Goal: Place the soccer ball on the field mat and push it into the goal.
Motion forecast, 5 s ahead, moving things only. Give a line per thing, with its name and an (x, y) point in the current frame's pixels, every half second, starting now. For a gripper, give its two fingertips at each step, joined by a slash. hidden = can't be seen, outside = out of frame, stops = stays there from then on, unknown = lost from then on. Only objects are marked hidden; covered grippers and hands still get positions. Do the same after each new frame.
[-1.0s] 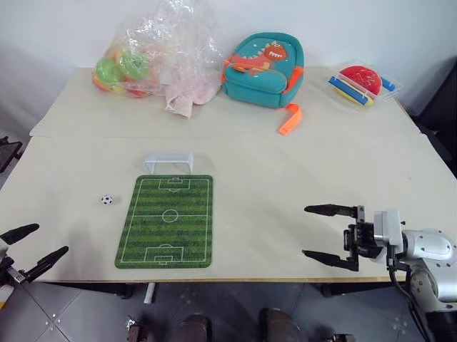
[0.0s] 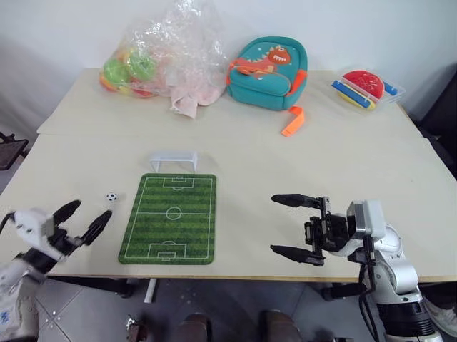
small black and white soccer ball: (112, 197) (106, 199) (106, 199) (141, 234) (168, 252) (167, 253) (165, 257) (165, 255) (164, 250) (163, 251) (164, 244)
left gripper: (80, 202)/(111, 212) (98, 186)/(123, 194) (107, 194)/(117, 197) (149, 228)/(151, 242) (176, 246)/(175, 260) (175, 248)/(174, 261) (175, 245)/(174, 268) (174, 233)/(177, 258) (146, 257)/(149, 281) (155, 284)/(155, 290) (170, 259)/(171, 264)
right gripper: (271, 198)/(270, 247) (268, 197)/(265, 244) (268, 194)/(263, 239) (294, 213)/(296, 259) (285, 234)/(293, 283) (278, 232)/(285, 281) (275, 230)/(281, 280) (272, 232)/(279, 282) (272, 237)/(282, 287) (276, 230)/(283, 280) (279, 221)/(280, 267)

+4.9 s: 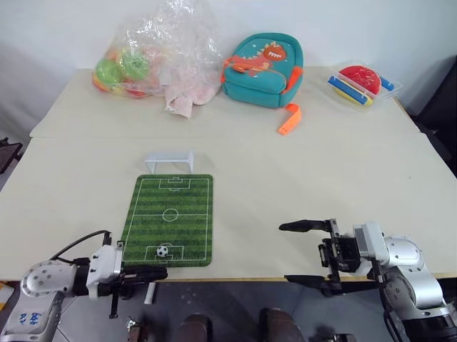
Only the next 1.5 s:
small black and white soccer ball: (162, 251) (173, 214) (176, 181) (178, 160)
left gripper: (167, 269)/(167, 275) (183, 216)/(184, 219) (116, 221)/(119, 224) (76, 224)/(79, 227)
right gripper: (279, 227)/(284, 276) (278, 194)/(264, 230) (285, 193)/(272, 229) (289, 192)/(278, 228)

